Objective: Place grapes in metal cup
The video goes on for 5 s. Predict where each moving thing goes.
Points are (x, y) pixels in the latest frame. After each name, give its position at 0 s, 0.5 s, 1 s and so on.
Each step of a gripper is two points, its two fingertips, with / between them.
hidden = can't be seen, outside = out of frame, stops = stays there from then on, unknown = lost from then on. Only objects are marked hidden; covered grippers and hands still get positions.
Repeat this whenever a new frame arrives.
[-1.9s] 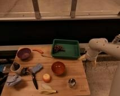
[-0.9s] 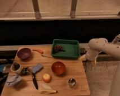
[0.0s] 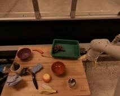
robot's right gripper: (80, 61)/(93, 66) (80, 59)/(92, 64) (74, 53)/(87, 57) (65, 48)/(77, 49) (65, 48)/(78, 49) (61, 46)/(72, 47) (55, 44)/(65, 45) (54, 44)/(65, 45) (53, 47)/(64, 47) (52, 48)/(62, 48) (55, 47)/(65, 48)

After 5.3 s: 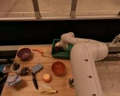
bunch of dark red grapes: (58, 49) (59, 49) (60, 49) (60, 50) (61, 47) (65, 45) (68, 47) (68, 51) (67, 53) (69, 61) (71, 73)
robot's right gripper: (56, 47)/(65, 48) (54, 48)/(64, 50) (56, 48)/(63, 51) (59, 49)/(60, 50) (60, 47)/(60, 47) (63, 42)/(64, 43) (67, 47)/(68, 47) (67, 51)/(67, 51) (67, 51)/(68, 51) (67, 61)/(68, 61) (71, 72)/(72, 72)

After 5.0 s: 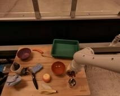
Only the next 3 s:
bunch of dark red grapes: (71, 73) (74, 77) (74, 78) (73, 80) (72, 83) (73, 83) (74, 83)
robot's right gripper: (71, 72)/(72, 72) (74, 77)/(75, 77) (74, 77)/(75, 77) (74, 79)/(75, 79) (71, 82)/(73, 82) (67, 81)/(78, 85) (67, 79)/(81, 83)

